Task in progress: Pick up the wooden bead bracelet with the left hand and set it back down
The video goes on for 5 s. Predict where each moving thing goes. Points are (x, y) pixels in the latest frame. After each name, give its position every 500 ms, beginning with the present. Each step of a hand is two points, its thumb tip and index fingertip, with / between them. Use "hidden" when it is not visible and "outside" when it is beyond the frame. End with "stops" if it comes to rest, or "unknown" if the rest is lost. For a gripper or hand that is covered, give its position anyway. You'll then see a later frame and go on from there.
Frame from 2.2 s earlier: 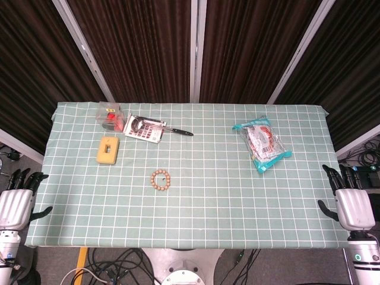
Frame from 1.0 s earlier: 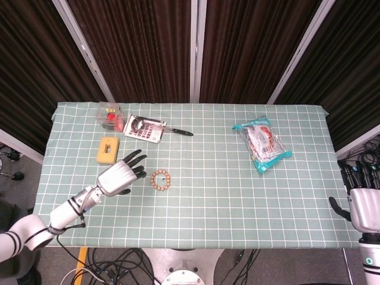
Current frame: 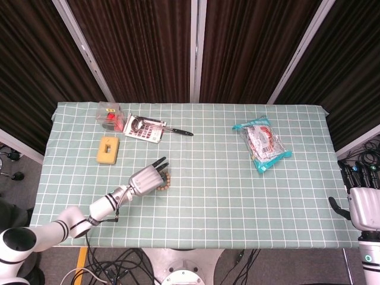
wooden bead bracelet: (160, 180) (161, 180) (163, 186) (165, 186) (164, 176) (159, 171) (156, 170) (154, 171) (153, 174) (153, 178) (151, 178)
left robot hand: (156, 188)/(166, 181) (159, 188)/(166, 183) (162, 190)/(166, 186) (162, 187)/(166, 183) (164, 175)/(165, 178) (164, 170)/(159, 177) (160, 170)/(155, 177) (158, 170)/(152, 179) (158, 173)/(150, 182) (158, 176)/(148, 185) (147, 167)/(149, 187)

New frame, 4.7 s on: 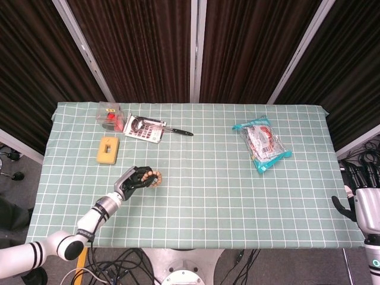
left robot hand: (156, 177)/(148, 186) (140, 161)/(149, 187) (148, 164)/(146, 185) (149, 168)/(145, 186) (151, 174)/(144, 186) (151, 175)/(143, 185) (149, 173)/(143, 185) (148, 172)/(148, 185) (147, 167)/(149, 185) (149, 172)/(149, 186) (150, 175)/(150, 186)
right robot hand: (334, 197)/(342, 160) (335, 197)/(344, 160) (343, 193)/(353, 156) (349, 192)/(360, 154) stops

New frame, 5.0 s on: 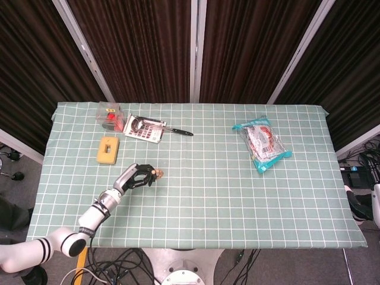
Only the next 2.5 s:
wooden bead bracelet: (156, 174) (157, 178) (158, 178) (156, 174) (149, 174) (144, 176)
left robot hand: (150, 175)/(150, 186) (148, 178)/(151, 186) (150, 173)/(153, 187) (152, 172)/(158, 184) (144, 173)/(143, 163) (75, 172)/(70, 151)
right robot hand: (349, 192)/(360, 154) (349, 192)/(362, 155) (349, 192)/(361, 155) (347, 194)/(359, 157) (343, 200)/(355, 164) (334, 203)/(344, 165)

